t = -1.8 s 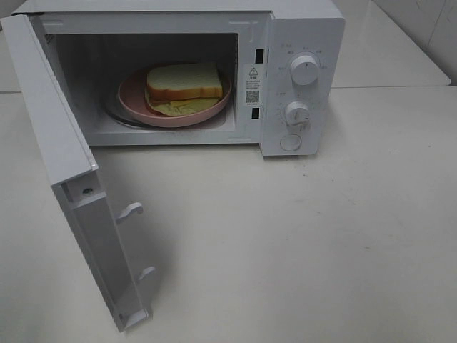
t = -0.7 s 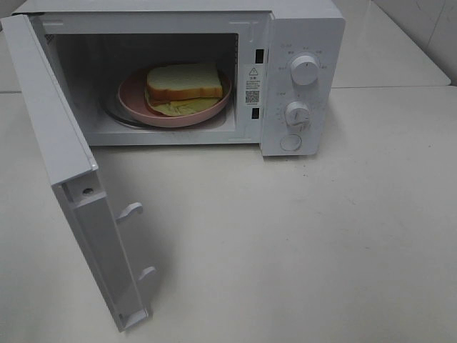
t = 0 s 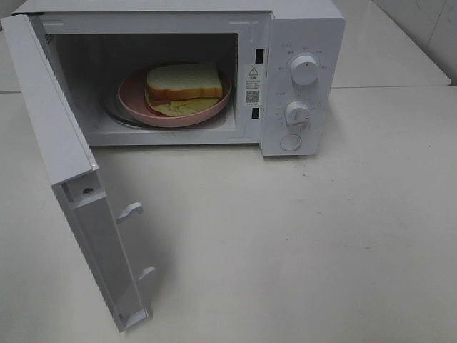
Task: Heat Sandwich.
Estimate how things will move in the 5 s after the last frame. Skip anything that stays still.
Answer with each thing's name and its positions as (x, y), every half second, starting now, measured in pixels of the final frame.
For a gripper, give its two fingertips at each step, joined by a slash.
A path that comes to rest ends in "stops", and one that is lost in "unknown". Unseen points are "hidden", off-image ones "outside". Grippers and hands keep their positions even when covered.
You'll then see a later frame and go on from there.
white microwave door: (71, 154) (71, 154) (71, 154) (71, 154) (71, 154) (71, 154) (71, 154) (71, 154) (71, 154) (114, 141) (152, 99)
left gripper: outside outside outside outside outside outside outside outside (0, 115)/(3, 123) (61, 103)/(68, 109) (109, 67)/(116, 72)

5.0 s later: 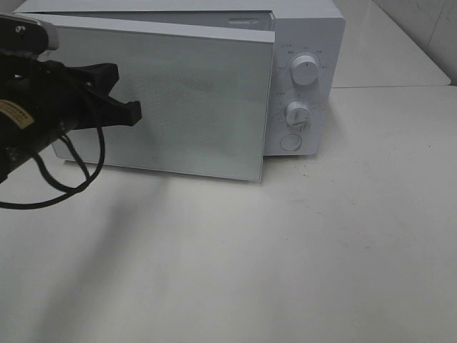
white microwave door: (152, 99) (151, 95) (151, 92) (150, 90) stops
left gripper: (109, 67)/(116, 72) (143, 54)/(151, 59) (176, 44)/(184, 49) (197, 44)/(205, 49) (210, 46)/(219, 50) (196, 58)/(204, 61) (160, 96)/(169, 100) (105, 124)/(117, 130) (57, 144)/(73, 152) outside outside

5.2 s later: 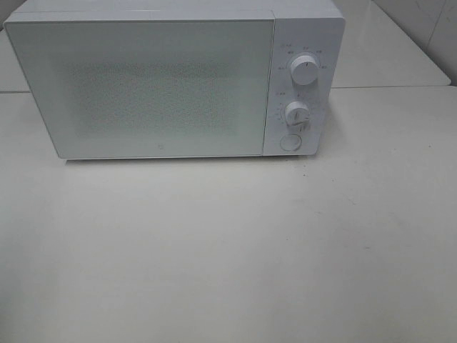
right gripper: outside outside outside outside outside outside outside outside outside (426, 86)/(454, 64) (403, 87)/(438, 79)

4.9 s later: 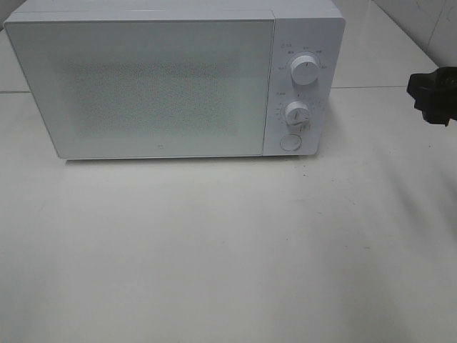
right gripper: (411, 83)/(442, 72) (375, 104)/(420, 104) (332, 128)/(381, 129) (293, 129)/(344, 129) (283, 122)/(332, 122) (272, 114)/(319, 114) (284, 114)/(310, 114) (284, 114)/(309, 115) (286, 110)/(308, 118) (290, 105)/(305, 124) (297, 102)/(297, 126)

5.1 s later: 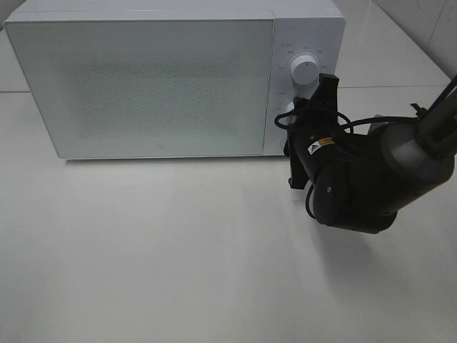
right gripper: (298, 101)/(296, 126) (300, 101)/(294, 126) (299, 99)/(293, 131) (299, 91)/(287, 149) (290, 99)/(284, 157) (270, 155)/(280, 184) (268, 229)/(292, 232) (326, 283)/(352, 282) (387, 275)/(404, 290) outside outside

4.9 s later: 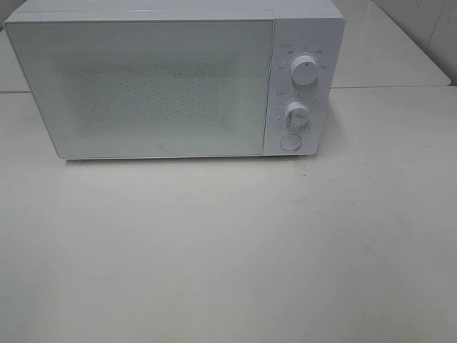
right gripper: outside outside outside outside outside outside (442, 69)/(456, 60) (415, 103)/(447, 102) (367, 129)/(411, 129) (324, 148)/(374, 148) (302, 149)/(353, 149)

